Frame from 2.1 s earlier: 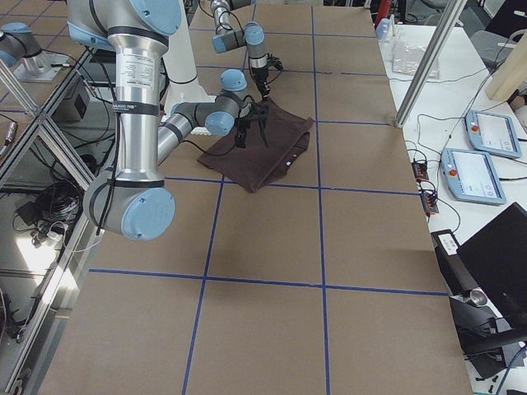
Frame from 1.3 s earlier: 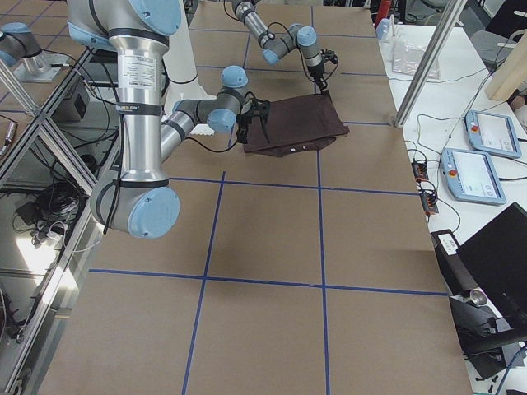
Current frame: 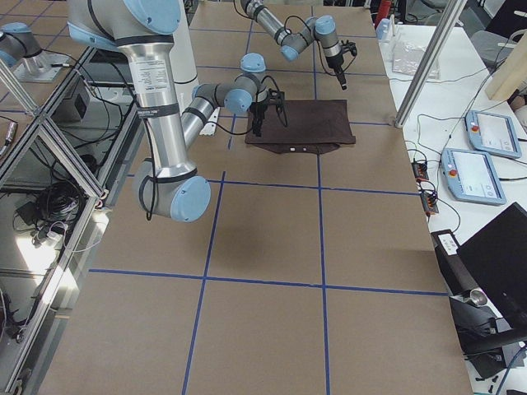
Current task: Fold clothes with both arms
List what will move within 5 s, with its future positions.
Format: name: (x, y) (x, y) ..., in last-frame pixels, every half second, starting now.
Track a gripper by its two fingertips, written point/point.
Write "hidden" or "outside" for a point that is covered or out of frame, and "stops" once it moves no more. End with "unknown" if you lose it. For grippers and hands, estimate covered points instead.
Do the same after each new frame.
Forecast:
robot's left gripper: (340, 81)/(344, 89) (323, 63)/(325, 72) (318, 58)/(320, 67) (317, 58)/(319, 67) (317, 59)/(319, 68) (316, 59)/(319, 68) (316, 59)/(318, 68) (316, 60)/(318, 69) (315, 60)/(317, 69) (313, 62)/(315, 70) (291, 76)/(295, 84)
robot's right gripper: (262, 120)/(258, 136) (257, 121)/(257, 135) (253, 128)/(255, 141) (253, 133)/(256, 145) (253, 135)/(255, 147) (252, 137)/(255, 148) (252, 138)/(254, 150) (254, 140)/(256, 152) (256, 148)/(258, 160) (262, 151)/(264, 163) (267, 128)/(270, 142)

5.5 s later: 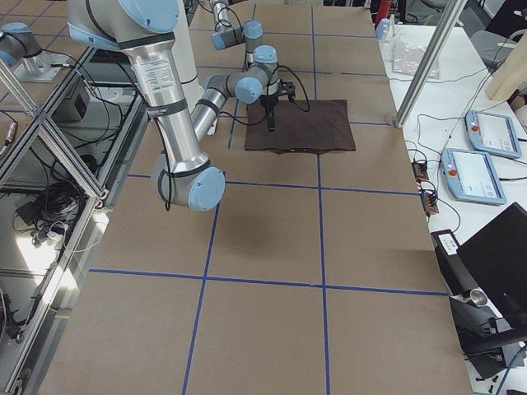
robot's left gripper: (256, 92)/(263, 99) (245, 99)/(252, 106) (246, 99)/(252, 106) (248, 101)/(251, 105) (250, 102)/(250, 102) (251, 100)/(251, 101) (251, 100)/(252, 100) (252, 100)/(252, 100) stops
robot's right gripper: (269, 116)/(271, 131) (270, 115)/(273, 130) (271, 115)/(273, 130) (271, 114)/(273, 130) (271, 114)/(272, 130) (262, 114)/(255, 128) (259, 125)/(248, 137) (259, 133)/(248, 144) (258, 137)/(247, 148) (257, 138)/(247, 148) (253, 142)/(251, 144)

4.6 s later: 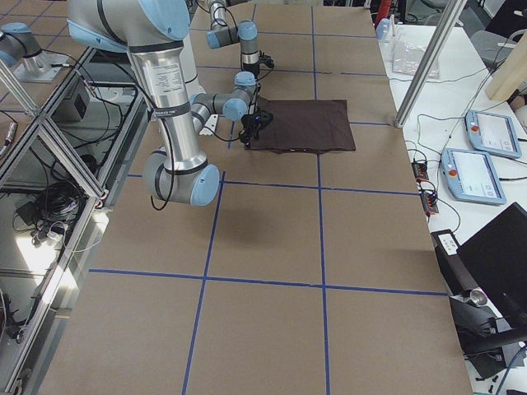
robot's right gripper: (256, 138)/(248, 147) (253, 143)/(252, 143) (253, 143)/(253, 143) (256, 139)/(249, 146) (256, 137)/(245, 148) (255, 138)/(245, 149) (254, 139)/(246, 148) (255, 139)/(248, 147) (254, 139)/(251, 142) (256, 136)/(255, 136) (250, 125)/(250, 126)

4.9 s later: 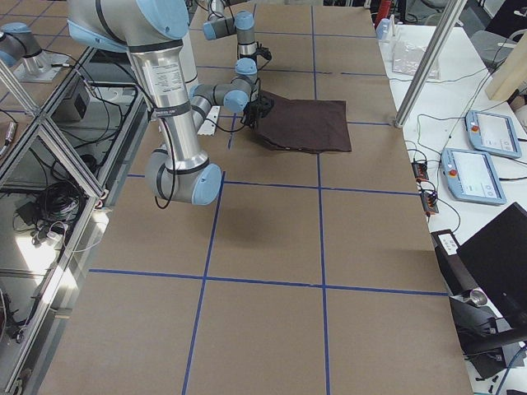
dark brown shirt: (300, 123) (295, 121) (290, 119) (290, 118) (295, 118) stops
robot's left gripper: (251, 92)/(251, 92) (231, 80)/(231, 80) (240, 75)/(240, 76) (273, 75)/(273, 75) (290, 80)/(290, 80) (317, 84)/(319, 86) (337, 65)/(342, 72) (341, 41)/(344, 49) (330, 6)/(327, 15) outside/(312, 3) outside/(301, 5)
robot's right gripper: (252, 127)/(252, 128) (239, 116)/(238, 117) (254, 114)/(254, 115) (288, 116)/(288, 117) (302, 118)/(301, 119) (326, 124)/(323, 128) (347, 127)/(339, 140) (361, 149)/(357, 166) (358, 208)/(359, 233) (307, 252)/(307, 281) (299, 245)/(299, 275)

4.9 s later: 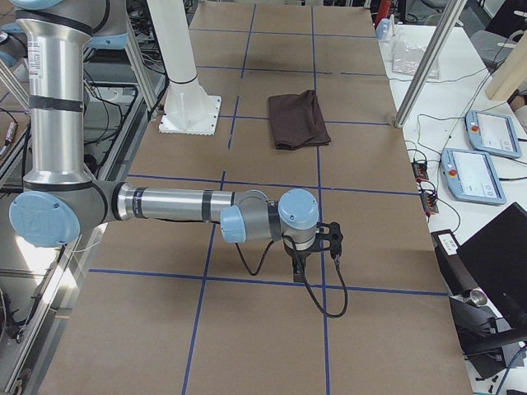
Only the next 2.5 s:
robot's right gripper: (299, 246)/(299, 275) (293, 249)/(292, 279) (284, 259)/(283, 290) (286, 255)/(285, 286) stops

